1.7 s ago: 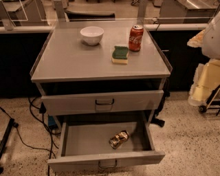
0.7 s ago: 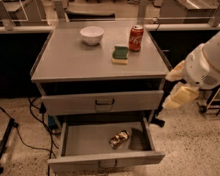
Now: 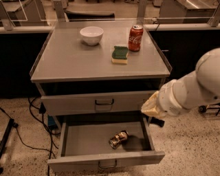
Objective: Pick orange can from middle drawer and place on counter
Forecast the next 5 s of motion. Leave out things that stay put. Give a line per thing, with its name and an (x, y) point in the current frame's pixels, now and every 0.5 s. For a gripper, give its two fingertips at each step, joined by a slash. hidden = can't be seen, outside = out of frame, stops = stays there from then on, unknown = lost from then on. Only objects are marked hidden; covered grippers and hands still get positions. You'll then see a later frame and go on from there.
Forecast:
robot gripper with yellow fingers: (142, 111)/(142, 108) (137, 114)/(138, 111) (135, 122)/(136, 118) (132, 130)/(133, 127) (126, 136)/(127, 133) (124, 136)/(125, 133) (124, 136)/(125, 134) (124, 137)/(125, 134) (123, 137)/(124, 134) (123, 138)/(124, 135) (122, 145)/(125, 129)

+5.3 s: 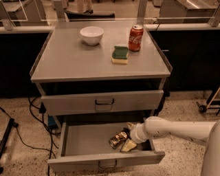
orange can: (119, 139) (119, 141) (119, 142) (119, 142) (119, 141) (118, 140) (119, 140) (119, 141) (119, 141) (117, 138) (116, 133)
robot gripper with yellow fingers: (122, 151)/(128, 123) (121, 153)/(127, 121) (119, 153)/(124, 122) (117, 153)/(122, 123) (116, 150)/(119, 128) (115, 146)/(117, 131) (116, 146)/(118, 132) (116, 147)/(118, 133) (117, 147)/(118, 133) (115, 145)/(117, 131) (114, 141)/(115, 126)

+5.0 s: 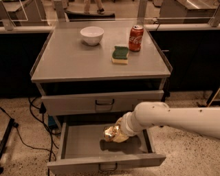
orange can: (116, 133) (117, 128) (118, 125) (123, 108) (125, 103) (121, 93) (114, 81) (104, 73) (94, 66) (90, 61) (86, 57)
robot gripper with yellow fingers: (114, 141)/(115, 126) (115, 136)/(116, 121) (115, 134)/(116, 119) (121, 118)/(121, 102) (122, 112)/(123, 97) (119, 103)/(119, 87) (113, 90)/(114, 76) (103, 82)/(104, 68) (92, 75)/(94, 61) (88, 70)/(90, 57) (84, 65)/(86, 53)

